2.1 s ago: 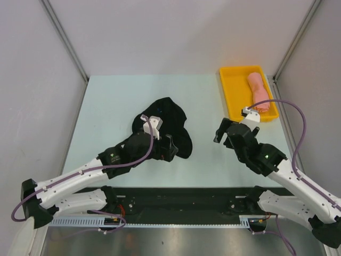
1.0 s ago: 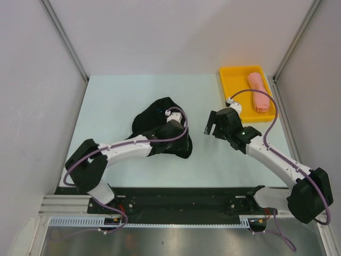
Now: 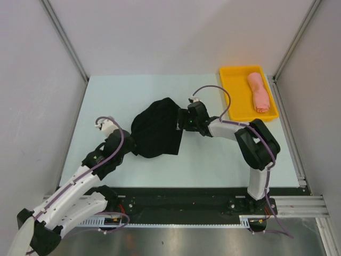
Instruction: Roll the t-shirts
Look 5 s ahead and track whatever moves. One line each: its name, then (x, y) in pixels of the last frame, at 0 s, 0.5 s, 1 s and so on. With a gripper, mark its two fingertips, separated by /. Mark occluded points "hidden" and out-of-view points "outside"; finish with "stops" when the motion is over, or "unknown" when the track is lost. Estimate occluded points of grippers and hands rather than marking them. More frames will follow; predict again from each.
black t-shirt: (157, 129) (156, 127) (157, 114) (165, 110) (163, 110) (166, 127) stops
robot's left gripper: (130, 140)/(130, 140) (119, 131)/(119, 131) (92, 90)/(92, 90) (82, 86)/(82, 86) (99, 72)/(101, 71) (108, 124)/(117, 116) (109, 146)/(115, 140) (104, 140)/(109, 135) (108, 136)/(108, 136) (91, 134)/(91, 134) (93, 134)/(93, 134)
robot's right gripper: (176, 126)/(188, 127) (183, 118)/(183, 118) (211, 81)/(211, 81) (233, 68)/(233, 68) (211, 43)/(212, 43) (216, 114)/(228, 117) (215, 150)/(225, 153) (213, 148)/(221, 152) (215, 148)/(215, 148) (230, 134)/(230, 134) (219, 138)/(228, 140)

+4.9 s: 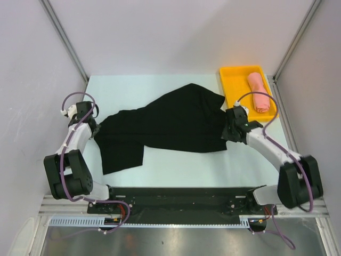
black t-shirt: (164, 127) (164, 127) (164, 127) (164, 127) (172, 126) (171, 126) (170, 126) (171, 127) (173, 129) stops
robot's left gripper: (92, 134)/(92, 134) (94, 133)/(94, 133) (94, 133)/(94, 133) (95, 133)/(95, 133) (110, 143)/(111, 142) (116, 151)/(122, 146) (134, 166)/(143, 163) (153, 166)/(153, 166) (154, 156)/(162, 154) (122, 159)/(128, 153) (123, 160)/(130, 154)
robot's right gripper: (224, 137)/(227, 138) (221, 143)/(230, 146) (218, 154)/(228, 157) (224, 152)/(224, 152) (247, 133)/(247, 133) (238, 137)/(238, 137) (235, 138)/(235, 138) (234, 138)/(234, 138) (235, 138)/(235, 138) (231, 138)/(231, 138) (230, 139)/(230, 139)

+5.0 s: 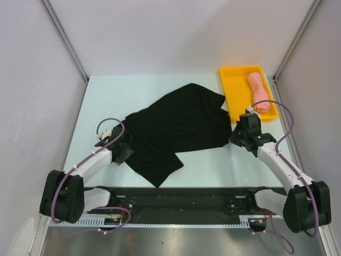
black t-shirt: (174, 129) (171, 130) (164, 133) (156, 127) (148, 79) (144, 78) (153, 115) (153, 117) stops
robot's left gripper: (123, 160)/(129, 154) (116, 134)/(116, 134) (49, 100)/(49, 100) (66, 46)/(66, 46) (61, 1)/(61, 1) (83, 74)/(83, 74) (109, 147)/(109, 147) (98, 154)/(104, 148) (125, 169)/(135, 162) (130, 171)/(130, 171) (127, 159)/(127, 159)
robot's right gripper: (230, 139)/(230, 139) (230, 132)/(230, 132) (262, 96)/(262, 96) (252, 60)/(252, 60) (231, 24)/(231, 24) (228, 81)/(228, 81) (224, 130)/(224, 130) (229, 139)/(229, 139) (224, 137)/(224, 137) stops

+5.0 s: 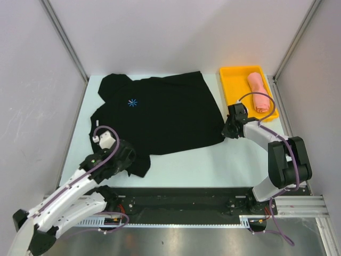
robot's left gripper: (128, 160)/(128, 160) (116, 159)/(116, 159) (115, 157)/(115, 157) (117, 155)/(117, 155) (118, 155)/(118, 155) (121, 163)/(121, 163) (120, 164)/(120, 164) (120, 164)/(120, 164) (120, 164)/(120, 164) (122, 168)/(122, 168) (125, 143)/(125, 143)
robot's right gripper: (224, 135)/(224, 135) (229, 141)/(229, 141) (226, 141)/(232, 143) (227, 150)/(232, 152) (229, 151)/(229, 151) (231, 148)/(234, 150) (227, 150)/(231, 151) (225, 147)/(231, 149) (227, 148)/(228, 148) (234, 147)/(234, 147) (225, 134)/(225, 134)

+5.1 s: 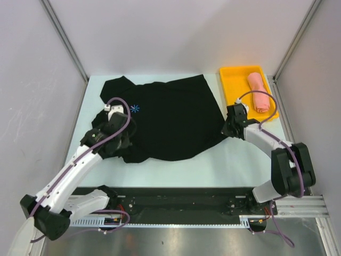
black t-shirt: (157, 119) (157, 114) (157, 112) (157, 112) (157, 112) (157, 112) (157, 112) (157, 112) (156, 113) (154, 115) (153, 122)
robot's left gripper: (124, 141)/(124, 141) (119, 119)/(119, 119) (118, 113)/(118, 113) (113, 117)/(113, 117) (110, 118)/(110, 118) (100, 125)/(110, 119) (101, 155)/(107, 148) (103, 153)/(107, 147) (100, 149)/(100, 149) (93, 148)/(93, 148) (81, 155)/(81, 155)
robot's right gripper: (224, 132)/(224, 132) (220, 118)/(220, 118) (221, 110)/(221, 110) (221, 108)/(221, 108) (218, 107)/(218, 107) (213, 102)/(220, 107) (216, 124)/(222, 129) (215, 123)/(222, 128) (218, 123)/(224, 126) (221, 126)/(221, 126) (224, 140)/(224, 140)

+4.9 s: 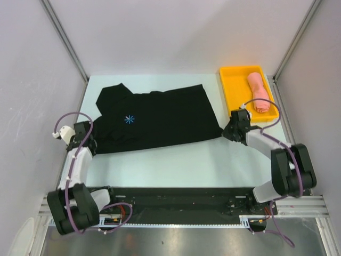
black t-shirt: (153, 120) (155, 127) (157, 133) stops
robot's left gripper: (82, 154)/(82, 154) (76, 167)/(83, 156) (103, 153)/(112, 146) (113, 150)/(120, 145) (117, 139)/(119, 138) (116, 146)/(122, 142) (121, 145)/(122, 145) (121, 132)/(121, 132) stops
robot's right gripper: (223, 135)/(223, 135) (225, 152)/(231, 156) (199, 135)/(208, 137) (156, 140)/(163, 137) (133, 147)/(140, 141) (130, 147)/(136, 141) (129, 146)/(135, 140) (121, 150)/(126, 143) (117, 155)/(123, 147) (118, 156)/(122, 151) (120, 153)/(121, 151)

